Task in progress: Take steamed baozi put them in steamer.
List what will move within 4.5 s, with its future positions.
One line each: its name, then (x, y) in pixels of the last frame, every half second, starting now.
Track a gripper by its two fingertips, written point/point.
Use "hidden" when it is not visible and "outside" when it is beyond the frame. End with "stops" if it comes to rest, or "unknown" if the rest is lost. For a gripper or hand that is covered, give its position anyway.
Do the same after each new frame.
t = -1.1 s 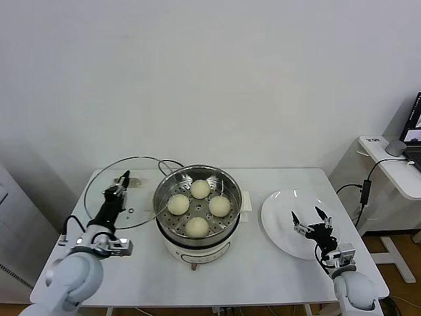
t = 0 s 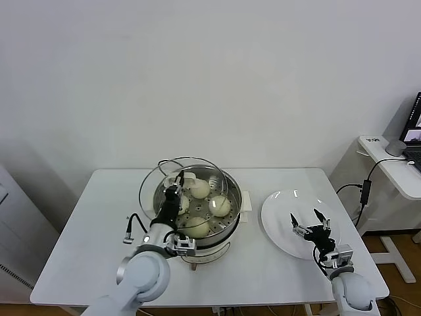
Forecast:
glass lid with white handle: (184, 193) (192, 196) (197, 198) stops
robot's left gripper: (179, 168)/(180, 169) (191, 171)/(192, 172) (196, 174)/(197, 175) (199, 176)/(199, 177) (196, 178)/(197, 180) (195, 177)/(204, 194) (148, 159)/(175, 171) (106, 183)/(133, 185) (100, 203)/(125, 203) (97, 209)/(122, 209)

